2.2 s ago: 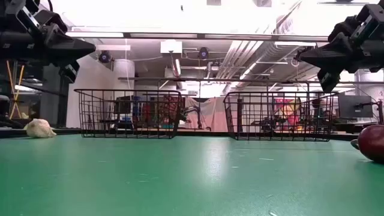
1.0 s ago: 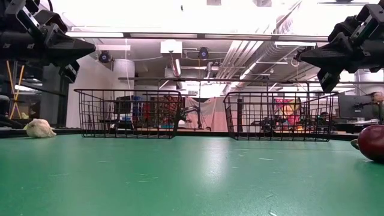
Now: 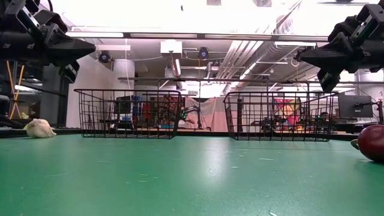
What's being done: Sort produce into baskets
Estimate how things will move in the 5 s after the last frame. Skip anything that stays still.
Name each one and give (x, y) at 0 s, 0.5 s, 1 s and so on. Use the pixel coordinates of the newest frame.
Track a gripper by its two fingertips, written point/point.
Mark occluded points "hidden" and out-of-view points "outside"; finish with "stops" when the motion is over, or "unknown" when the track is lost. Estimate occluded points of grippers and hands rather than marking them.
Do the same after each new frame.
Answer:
robot's right gripper: (301, 59)/(301, 59) (301, 59)/(301, 59) (299, 52)/(299, 52) outside outside/(338, 13) outside outside outside outside outside outside

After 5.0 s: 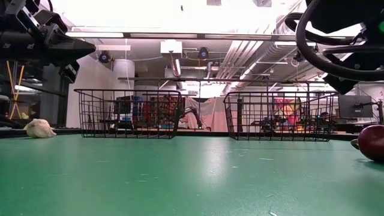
round red fruit: hidden hidden hidden (268, 74) (270, 79) (271, 91) (263, 114) (251, 126) (246, 127) stops
purple eggplant: (373, 143) (373, 143) (373, 143) (373, 143) (373, 143) (373, 143) (373, 143) (373, 143) (373, 143) (373, 143) (362, 128)
robot's right gripper: outside outside (261, 44)/(274, 46) (259, 78)/(275, 75) (261, 87)/(276, 84) (261, 85)/(275, 83) (260, 86)/(275, 85) (272, 35)/(287, 50) outside/(322, 14) outside outside

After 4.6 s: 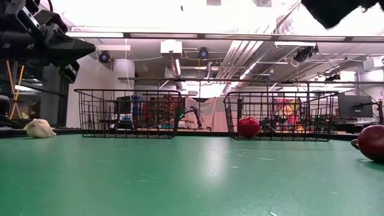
purple eggplant: (373, 143) (359, 124) (344, 105) (252, 68) (161, 66) (136, 120) (128, 130) stops
robot's right gripper: outside outside outside (192, 53)/(199, 57) (160, 45)/(168, 52) (152, 58)/(164, 68) (189, 26)/(199, 40) (313, 29)/(320, 54) outside outside outside

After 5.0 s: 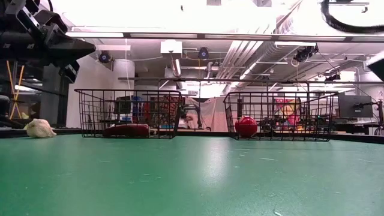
yellow lemon: hidden (278, 49) (286, 96) (292, 129) stops
robot's left gripper: (94, 48)/(94, 48) (94, 48)/(94, 48) (94, 48)/(94, 48) (94, 48)/(94, 48) (94, 48)/(94, 48) (97, 12)/(97, 11) outside outside outside outside outside
robot's right gripper: outside (304, 57)/(302, 57) (273, 80)/(285, 76) (253, 76)/(269, 77) (208, 13)/(218, 42) outside/(238, 26) (227, 3)/(238, 35) (294, 2)/(290, 28) outside/(298, 21) outside/(296, 20) outside/(286, 18)

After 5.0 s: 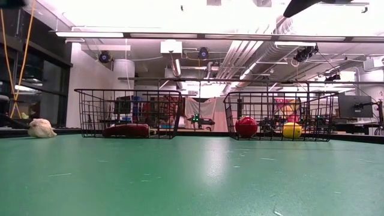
dark red apple: hidden hidden hidden hidden (167, 122) (187, 109) (126, 104) (133, 109) (156, 116) (158, 118) (159, 121)
robot's left gripper: outside outside outside outside outside (120, 41)/(74, 2) outside outside outside outside (194, 51)/outside
robot's right gripper: outside/(286, 18) outside/(281, 22) outside/(284, 25) outside/(284, 25) outside/(283, 24) outside/(300, 23) outside/(347, 36) outside outside outside outside

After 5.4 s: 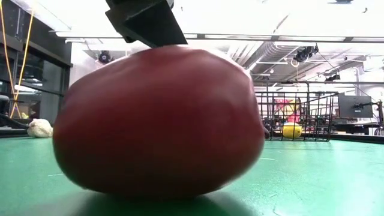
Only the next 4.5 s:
dark red apple: (160, 122) (154, 117) (197, 115) (232, 112) (252, 111) (252, 114) (238, 116) (201, 115) (184, 43) (217, 54)
robot's left gripper: (187, 53)/outside (181, 95)/(170, 25) (185, 150)/(182, 131) (241, 115)/(287, 36) (242, 119)/(288, 33) (227, 138)/(271, 24) (238, 137)/(300, 17) (215, 146)/(242, 88) (198, 30)/(197, 4) (216, 53)/(226, 43)

